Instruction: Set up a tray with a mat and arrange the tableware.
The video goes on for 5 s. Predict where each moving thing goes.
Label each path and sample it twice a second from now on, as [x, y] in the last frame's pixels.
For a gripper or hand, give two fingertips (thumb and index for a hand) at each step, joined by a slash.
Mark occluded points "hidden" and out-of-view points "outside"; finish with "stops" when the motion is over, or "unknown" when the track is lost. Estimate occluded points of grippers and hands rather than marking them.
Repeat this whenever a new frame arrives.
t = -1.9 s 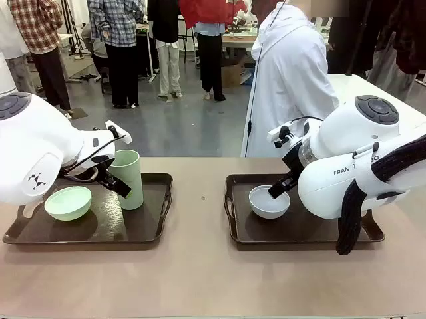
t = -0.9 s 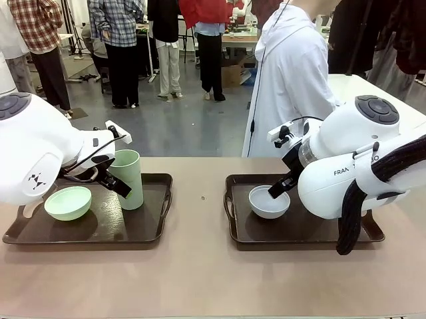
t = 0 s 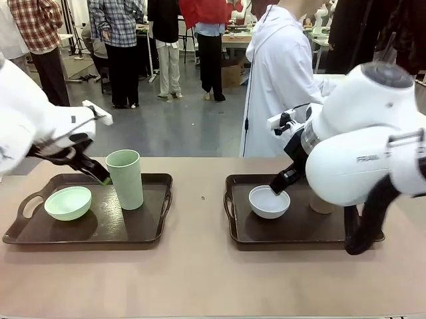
beige cloth mat: hidden hidden [347, 102] [308, 111] [268, 118] [227, 120] [191, 117] [165, 114] [147, 117] [137, 125] [113, 127]
hand on the left: outside outside [341, 98]/[343, 105] [301, 106]/[300, 115] [256, 110]/[253, 119] [216, 109]/[211, 113] [184, 104]/[179, 107] [160, 103]/[154, 105] [140, 106]/[133, 108] [125, 114]/[118, 114] [99, 114]/[91, 115]
hand on the right: outside [343, 88]/[347, 92] [338, 92]/[344, 96] [308, 100]/[314, 103] [278, 109]/[283, 111] [243, 115]/[246, 120] [206, 116]/[208, 122] [179, 114]/[179, 120] [166, 111]/[165, 118] [161, 118]/[160, 125] [141, 120]/[139, 128]
robot's left gripper: [111, 184]/[87, 170] [50, 201]/[24, 187] [48, 202]/[23, 187] [35, 199]/[12, 195] outside outside outside stops
robot's right gripper: [297, 176]/[273, 191] [347, 223]/[314, 239] [349, 226]/[315, 241] [374, 214]/[344, 211] outside/[423, 189] outside outside outside stops

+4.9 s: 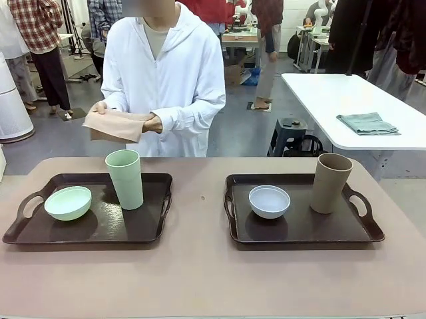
beige cloth mat: [116, 126] [101, 132] [95, 135] [97, 136] [108, 134] [112, 129] [122, 131] [128, 133] [122, 133] [129, 135] [134, 138]
hand on the left: [102, 113]/[95, 114] [85, 120]/[76, 120] [79, 123]/[70, 123] [81, 124]/[72, 124] [91, 122]/[82, 122] [96, 112]/[88, 111] [113, 108]/[105, 110] [131, 107]/[125, 112] [137, 106]/[132, 110] [135, 108]/[129, 114] [136, 111]/[129, 117]
hand on the right: [144, 119]/[141, 128] [131, 123]/[129, 131] [126, 124]/[126, 132] [128, 124]/[128, 132] [140, 122]/[139, 130] [148, 125]/[144, 132] [141, 116]/[137, 126] [133, 103]/[132, 116] [136, 103]/[135, 114] [136, 110]/[134, 116] [137, 112]/[136, 118]
robot's left gripper: outside outside outside outside outside outside [15, 131]/outside [39, 139]/outside [38, 138]/outside [49, 138]/[13, 142] [57, 166]/[28, 171]
robot's right gripper: outside outside outside outside outside outside [354, 122]/[342, 126] [313, 119]/[300, 132] [312, 119]/[300, 133] [252, 132]/[251, 152] [212, 141]/[212, 156]

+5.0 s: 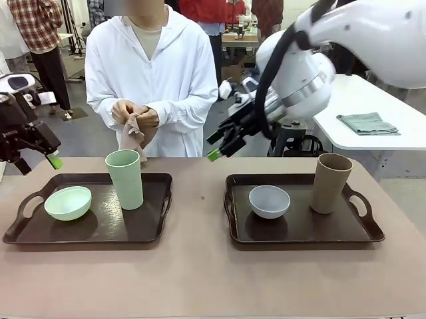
beige cloth mat: [134, 138] [134, 140] [134, 137] [135, 134] [135, 132] [131, 131] [128, 131] [125, 131] [126, 132] [131, 133] [132, 133]
hand on the left: [136, 111]/[129, 117] [125, 116]/[126, 123] [109, 115]/[108, 121] [93, 113]/[91, 120] [83, 111]/[81, 117] [101, 106]/[99, 112] [118, 101]/[117, 106] [128, 100]/[126, 105] [131, 102]/[127, 107] stops
hand on the right: [137, 112]/[136, 118] [144, 116]/[142, 121] [160, 116]/[158, 122] [175, 117]/[174, 123] [183, 116]/[182, 123] [161, 110]/[160, 116] [139, 104]/[138, 109] [134, 103]/[131, 108] stops
robot's left gripper: [57, 166]/[28, 171] [61, 165]/[32, 169] [60, 165]/[30, 168] [60, 173]/[29, 176] [56, 176]/[23, 179] [53, 179]/[20, 182] [53, 182]/[20, 185] [56, 189]/[24, 191] [60, 195]/[27, 197] [62, 203]/[29, 205] [62, 208]/[37, 209]
robot's right gripper: [212, 141]/[212, 156] [180, 161]/[180, 175] [180, 161]/[180, 174] [170, 167]/[170, 182] [155, 170]/[154, 184] [142, 174]/[141, 188] [137, 176]/[136, 190] [132, 179]/[130, 192] [129, 182]/[127, 194] [127, 182]/[124, 193] [125, 185]/[124, 196]

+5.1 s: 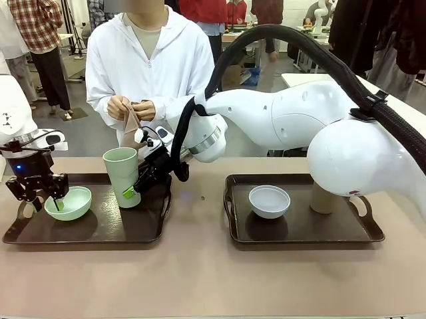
light green bowl: [68, 203] [68, 203] [67, 203] [59, 177] [50, 151] [47, 146] stops
light green cup: [123, 177] [124, 176] [127, 173] [127, 152] [122, 126] [118, 117] stops
beige cloth mat: [132, 133] [134, 134] [136, 138] [126, 126] [115, 102] [107, 125] [90, 167] [86, 206] [88, 221] [90, 219] [92, 217]
hand on the left: [128, 103]/[126, 110] [125, 104]/[123, 110] [110, 105]/[107, 110] [81, 87]/[78, 92] [54, 51]/[51, 57] [36, 82]/[34, 88] [14, 151]/[8, 152] [9, 199]/[0, 197] [23, 204]/[13, 204] [45, 184]/[35, 187] [67, 164]/[57, 169]
hand on the right: [136, 103]/[132, 107] [141, 104]/[136, 108] [156, 109]/[151, 114] outside outside [169, 121]/[166, 127] [165, 158]/[158, 165] [150, 188]/[153, 195] [151, 187]/[158, 194] [164, 171]/[168, 177] [176, 156]/[178, 159]
robot's left gripper: [60, 209]/[40, 210] [54, 209]/[47, 210] [51, 207]/[49, 207] [44, 188]/[43, 188] [28, 148]/[27, 148] stops
robot's right gripper: [125, 186]/[124, 196] [123, 191]/[123, 193] [126, 185]/[125, 195] [135, 168]/[133, 180] [128, 130]/[123, 148] stops

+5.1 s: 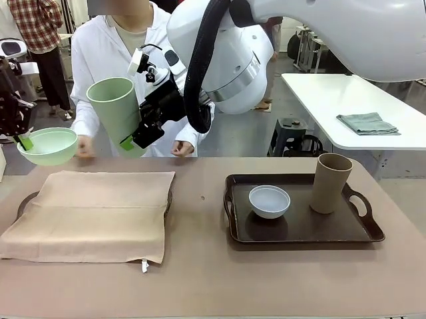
light green bowl: [47, 146] [48, 147] [51, 153] [62, 170] [66, 177] [69, 185] [74, 190] [77, 195] stops
light green cup: [117, 116] [117, 116] [118, 122] [121, 149] [121, 160] [127, 170] [129, 179] [127, 184] stops
robot's left gripper: [28, 149]/[27, 149] [28, 149]/[27, 149] [31, 158]/[30, 158] [48, 175]/[47, 175] [50, 183]/[48, 184] [51, 187]/[50, 188] [57, 193]/[55, 193] [60, 197]/[59, 197] [66, 198]/[55, 199] [73, 193]/[43, 197] [70, 185]/[39, 188]
robot's right gripper: [128, 128]/[123, 146] [128, 128]/[123, 146] [127, 129]/[122, 147] [126, 158]/[121, 175] [125, 170]/[120, 187] [132, 176]/[128, 193] [132, 185]/[128, 202] [130, 190]/[126, 206] [133, 189]/[127, 207] [147, 198]/[140, 213] [172, 186]/[162, 201]

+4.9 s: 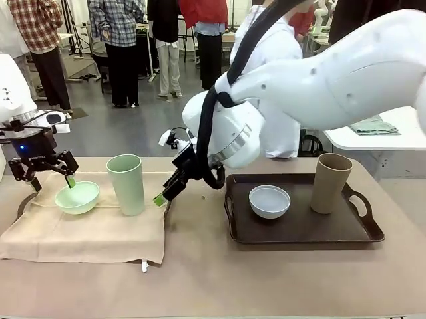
teal cloth mat: [368, 124] [368, 124] [368, 124] [368, 123] [369, 122] [362, 126] [325, 132] [287, 132] [263, 132] [264, 134] [273, 140]
hand on the left: outside [356, 154]/[359, 159] [374, 136]/[375, 142] [383, 125]/[383, 131] [377, 123]/[378, 129] [362, 126]/[360, 132] [315, 129]/[314, 135] [274, 124]/[270, 131] [246, 121]/[241, 128] [246, 123]/[240, 129] [256, 129]/[249, 134]
hand on the right: outside [329, 108]/[334, 106] [345, 109]/[351, 108] [356, 111]/[363, 110] [362, 113]/[367, 112] [361, 117]/[367, 117] outside [284, 120]/[288, 124] [278, 121]/[283, 125] [284, 123]/[290, 128] [294, 129]/[300, 134]
robot's left gripper: [71, 187]/[40, 191] [68, 169]/[34, 169] [91, 151]/[54, 148] [113, 151]/[75, 149] [111, 151]/[73, 149] [111, 151]/[73, 149] [112, 150]/[75, 149] [96, 147]/[62, 147] [84, 149]/[54, 147] [74, 130]/[48, 137] [42, 123]/[29, 145]
robot's right gripper: [165, 189]/[156, 203] [212, 186]/[195, 196] [254, 163]/[223, 168] [300, 148]/[261, 156] [295, 146]/[256, 154] [295, 146]/[256, 154] [305, 143]/[265, 150] [412, 155]/[364, 150] outside/[386, 153] outside/[417, 141] outside

